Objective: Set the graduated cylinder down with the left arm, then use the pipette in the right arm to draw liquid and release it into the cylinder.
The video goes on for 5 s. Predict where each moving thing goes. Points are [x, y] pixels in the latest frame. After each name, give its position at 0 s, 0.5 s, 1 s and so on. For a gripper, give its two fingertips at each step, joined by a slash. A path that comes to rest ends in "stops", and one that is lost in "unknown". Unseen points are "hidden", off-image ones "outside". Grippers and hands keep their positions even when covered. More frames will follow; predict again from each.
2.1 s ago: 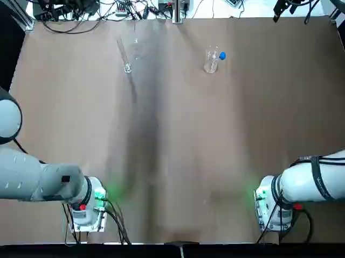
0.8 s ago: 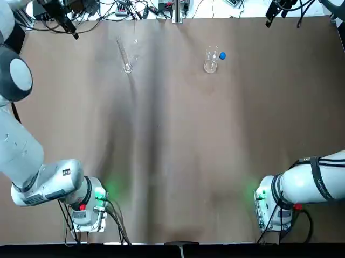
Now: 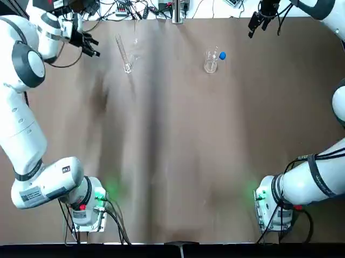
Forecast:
clear graduated cylinder: [124, 55] [124, 55] [124, 55] [124, 55] [124, 55] [124, 55] [125, 54] [134, 48] [149, 46] [165, 48] [170, 53]
left gripper: [99, 55]/[98, 44] [113, 69]/[113, 56] [119, 69]/[120, 54] [125, 68]/[125, 53] [128, 67]/[128, 55] [130, 65]/[129, 58] [131, 64]/[130, 58] [140, 58]/[139, 52] [153, 57]/[153, 51] [168, 61]/[168, 55] [174, 65]/[173, 59]
right gripper: [250, 37]/[264, 30] [248, 41]/[261, 34] [246, 44]/[258, 38] [235, 45]/[247, 41] [227, 45]/[238, 44] [222, 47]/[232, 48] [221, 52]/[230, 54] [220, 53]/[228, 54] [221, 55]/[227, 57] stops

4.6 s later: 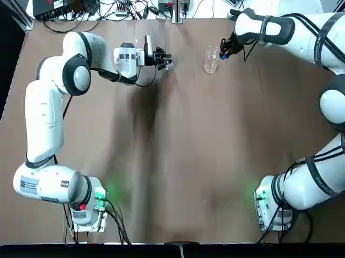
clear graduated cylinder: [168, 49] [171, 54] [174, 58] [176, 62] stops
left gripper: [171, 62]/[171, 56] [174, 66]/[174, 60] [177, 70]/[177, 64] [180, 73]/[180, 67] [179, 73]/[178, 67] [178, 73]/[177, 66] [178, 73]/[177, 65] [175, 73]/[174, 62] [167, 72]/[164, 58] [145, 57]/[144, 44] [121, 43]/[120, 32]

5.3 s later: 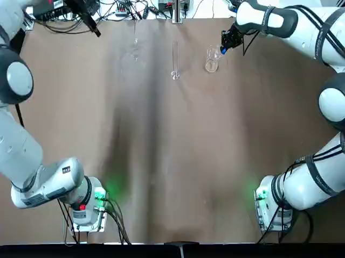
glass pipette with blue bulb: [218, 56] [218, 54] [218, 52] [218, 48] [219, 44] [218, 41] [218, 37] [216, 35] [212, 33] [207, 34] [202, 35]
left gripper: [99, 36]/[96, 26] [57, 26]/[75, 28] [53, 27]/[74, 29] [54, 26]/[75, 27] [58, 24]/[80, 24] [65, 24]/[86, 24] [66, 24]/[86, 24] stops
right gripper: [221, 49]/[225, 51] [221, 46]/[225, 48] [222, 43]/[226, 45] [223, 37]/[227, 40] [223, 33]/[227, 35] [223, 29]/[227, 31] [222, 25]/[227, 27] [221, 22]/[225, 24] [217, 20]/[221, 23] [212, 20]/[216, 22] [207, 20]/[211, 22]

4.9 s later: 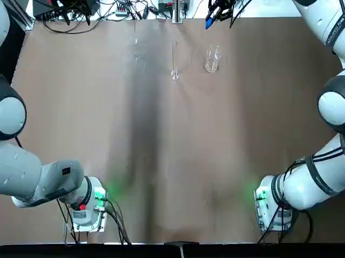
glass pipette with blue bulb: [202, 35] [199, 29] [193, 28] [191, 21] [185, 19] [183, 21] [184, 24] [182, 28] [182, 30] stops
right gripper: [207, 21]/[211, 23] [204, 14]/[208, 16] [198, 12]/[203, 14] [196, 5]/[200, 8] [190, 3]/[194, 6] [188, 6]/[192, 8] [189, 9]/[193, 12] [187, 12]/[191, 15] [187, 14]/[190, 17] stops

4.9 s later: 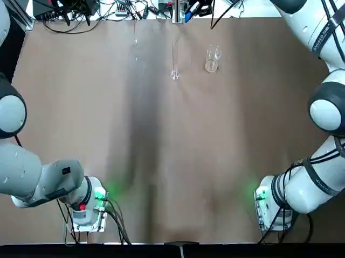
glass pipette with blue bulb: [182, 30] [182, 32] [181, 33] [180, 34] [179, 35] [178, 36] [177, 36] [177, 36] [176, 34] [176, 32] [179, 29]
right gripper: [187, 15]/[190, 17] [185, 17]/[189, 19] [184, 18]/[187, 20] [182, 19]/[184, 21] [180, 20]/[182, 22] [178, 21]/[181, 23] [177, 21]/[180, 23] [176, 20]/[179, 22] [175, 18]/[178, 19] [174, 15]/[178, 16] [178, 11]/[181, 13]

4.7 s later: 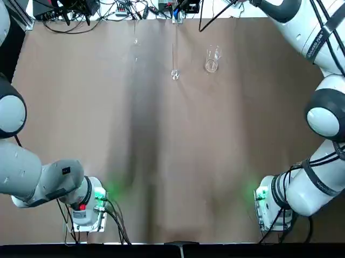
glass pipette with blue bulb: [176, 30] [182, 28] [189, 26] [196, 23] [208, 20] [213, 26] [215, 34] [215, 42] [214, 49] stops
right gripper: [174, 13]/[177, 15] [181, 10]/[184, 12] [188, 7]/[191, 9] [196, 4]/[199, 6] [209, 2]/[212, 3] [213, 9]/[216, 10] [215, 18]/[218, 20] [215, 27]/[218, 28] [213, 36]/[217, 38] [212, 35]/[218, 39] [210, 33]/[220, 40]

